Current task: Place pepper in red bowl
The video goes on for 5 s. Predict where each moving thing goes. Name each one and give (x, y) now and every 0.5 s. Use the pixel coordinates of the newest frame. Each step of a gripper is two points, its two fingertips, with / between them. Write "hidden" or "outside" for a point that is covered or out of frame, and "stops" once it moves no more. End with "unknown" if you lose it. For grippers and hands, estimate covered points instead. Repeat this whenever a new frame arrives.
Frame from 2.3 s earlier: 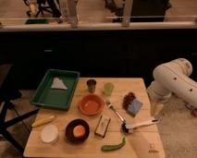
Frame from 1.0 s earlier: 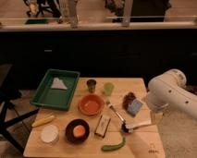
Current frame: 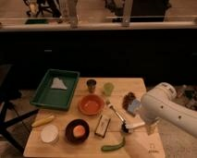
robot's right gripper: (150, 134)/(135, 112) (147, 139)/(132, 116) (143, 142)/(128, 120) (139, 145)/(124, 122) (136, 147)/(122, 125) (133, 151)/(119, 128) (131, 153)/(118, 131) (131, 155)/(117, 133) (131, 156)/(118, 134) (130, 155)/(119, 138) (128, 151)/(121, 141)

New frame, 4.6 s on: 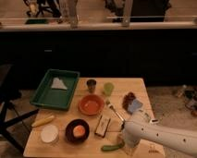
green pepper: (115, 146) (115, 146) (118, 145) (118, 143) (117, 141) (116, 137) (113, 134) (106, 128) (101, 123) (97, 117) (94, 113)
robot's right gripper: (129, 154)/(120, 139) (127, 150)/(123, 143) (127, 148)/(126, 146) (127, 147)/(126, 146) (128, 146)/(127, 144) (126, 141)/(125, 140) (124, 137)/(123, 136) (116, 132)/(116, 130) (112, 126)/(111, 125) (108, 121)/(107, 119) (105, 117)/(104, 116)

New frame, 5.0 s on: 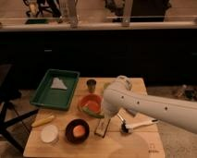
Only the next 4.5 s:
green pepper: (94, 113) (90, 107) (86, 102) (83, 97) (85, 95) (85, 95) (85, 95) (85, 95) (84, 95) (84, 97)
robot's right gripper: (105, 117)/(104, 116) (100, 110)/(99, 109) (96, 105)/(95, 104) (94, 101)/(93, 100) (94, 99)/(94, 97) (94, 99)/(93, 98) (93, 99)/(93, 98) (93, 99)/(92, 98) (92, 100)/(91, 98) (93, 101)/(93, 100)

